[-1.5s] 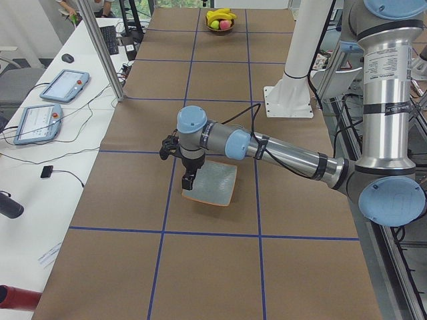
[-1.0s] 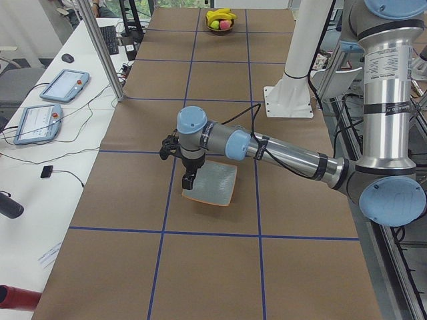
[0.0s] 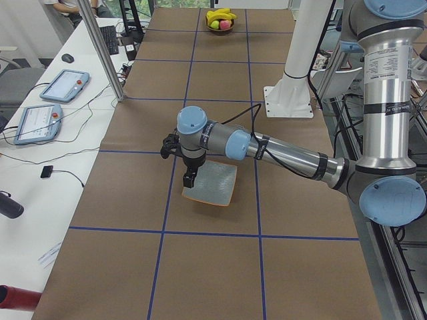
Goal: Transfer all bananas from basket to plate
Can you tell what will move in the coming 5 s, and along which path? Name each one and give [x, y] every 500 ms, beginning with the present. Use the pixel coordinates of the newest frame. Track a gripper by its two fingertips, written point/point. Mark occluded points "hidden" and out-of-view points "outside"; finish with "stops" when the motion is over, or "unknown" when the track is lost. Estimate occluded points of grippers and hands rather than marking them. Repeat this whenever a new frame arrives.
yellow banana: [219, 12] [219, 12] [219, 12] [219, 12] [219, 12] [218, 11] [216, 9] [206, 2] [197, 4] [192, 20] [193, 38]
robot's left gripper: [191, 186]/[199, 166] [194, 189]/[202, 169] [194, 188]/[202, 169] [195, 187]/[202, 167] [196, 186]/[204, 166] [197, 186]/[204, 166] [197, 185]/[205, 165] [199, 182]/[206, 162] [191, 164]/[197, 144] [187, 134]/[190, 116] [193, 106]/[194, 89]
robot's right gripper: [218, 5]/[216, 1] [226, 7]/[224, 2] [227, 9]/[226, 3] [228, 12]/[226, 7] [228, 13]/[225, 9] [227, 14]/[226, 12] [226, 10]/[225, 8] [220, 1]/outside [208, 1]/[208, 0] [199, 18]/[200, 18] [201, 43]/[202, 43]

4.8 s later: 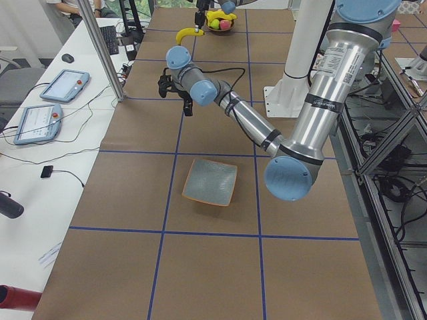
yellow banana: [188, 33] [200, 46] [212, 59] [221, 69] [223, 69] [224, 69] [225, 70] [225, 72] [220, 84] [205, 125] [206, 145]
robot's left gripper: [190, 115]/[191, 98] [193, 96]/[192, 79] [194, 90]/[191, 73] [200, 84]/[197, 68] [211, 80]/[207, 64] [215, 79]/[211, 64] [215, 75]/[213, 68] [215, 77]/[213, 70] [209, 90]/[207, 83] [207, 124]/[206, 116] [208, 160]/[209, 152]
robot's right gripper: [197, 33]/[199, 33] [211, 59]/[212, 59] [226, 69]/[226, 71] [231, 71]/[232, 73] [232, 71]/[232, 73] [232, 71]/[233, 72] [232, 70]/[232, 72] [229, 67]/[230, 69] [228, 62]/[228, 65] [223, 57]/[224, 59] [220, 58]/[221, 59]

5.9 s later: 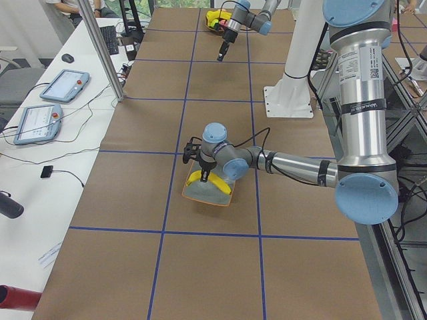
robot's left gripper: [203, 181]/[205, 173] [204, 184]/[206, 176] [204, 184]/[207, 173] [206, 180]/[208, 168] [205, 179]/[208, 167] stops
robot's right gripper: [219, 61]/[221, 61] [219, 61]/[220, 62] [216, 59]/[218, 59] [209, 46]/[211, 44] [209, 22]/[209, 18] [215, 14]/[214, 10] [216, 15]/[215, 10] [217, 16]/[215, 12] [217, 17]/[216, 14] [214, 17]/[214, 15] [211, 8]/[211, 7]

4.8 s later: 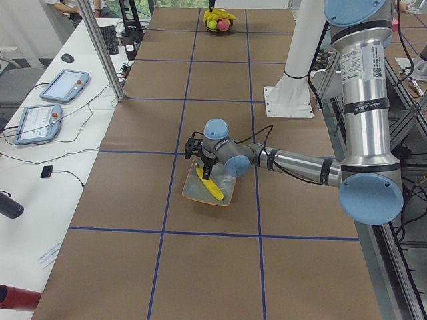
curved yellow banana: [216, 13] [211, 17] [207, 20] [203, 24] [206, 43] [207, 51] [207, 57] [208, 58] stops
robot's left gripper: [206, 178]/[209, 164] [205, 174]/[208, 161] [201, 148]/[205, 135] [199, 109]/[203, 95] [206, 83]/[211, 68] [217, 71]/[221, 56] [219, 66]/[223, 51] [218, 65]/[222, 50] [219, 65]/[223, 51] [221, 62]/[223, 55] [221, 63]/[223, 57]
robot's right gripper: [212, 12]/[212, 11] [208, 5]/[208, 4] [203, 8]/[203, 8] [198, 23]/[199, 23] [198, 43]/[199, 42] [202, 55]/[203, 55] [204, 57]/[206, 57] [205, 56]/[206, 56] [206, 56]/[207, 56] [207, 55]/[208, 56] [208, 53]/[210, 54]

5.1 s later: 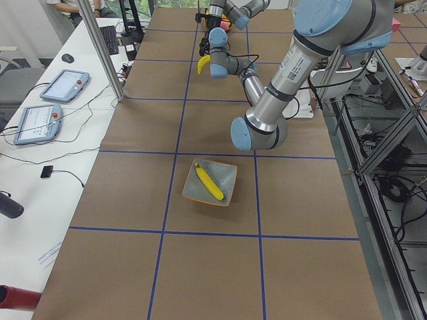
curved yellow banana: [210, 61] [201, 85] [195, 112] [189, 139] [186, 164] [187, 176] [189, 179] [191, 182] [193, 183] [195, 185] [197, 187]
robot's left gripper: [221, 64]/[223, 58] [213, 90]/[215, 84] [205, 124]/[209, 119] [198, 153]/[204, 148] [195, 179]/[201, 175] [192, 192]/[198, 188] [195, 194]/[202, 190] [198, 195]/[205, 192] [200, 196]/[206, 193] [202, 198]/[208, 194] [203, 198]/[210, 194]

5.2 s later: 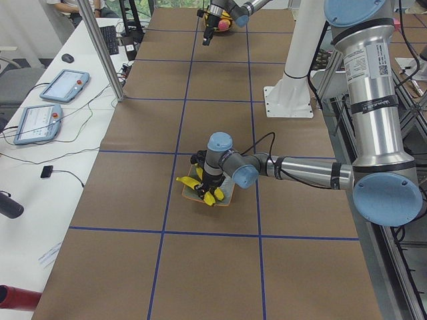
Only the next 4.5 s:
robot's left gripper: [202, 198]/[211, 194] [198, 196]/[214, 188] [199, 183]/[215, 174] [203, 165]/[214, 150] [203, 159]/[211, 144] stops
robot's right gripper: [205, 46]/[208, 46] [205, 46]/[208, 46] [204, 44]/[208, 44] [204, 33]/[206, 31] [207, 19]/[208, 16] [219, 11]/[218, 8] [227, 11]/[226, 7] [229, 14]/[229, 10] stops

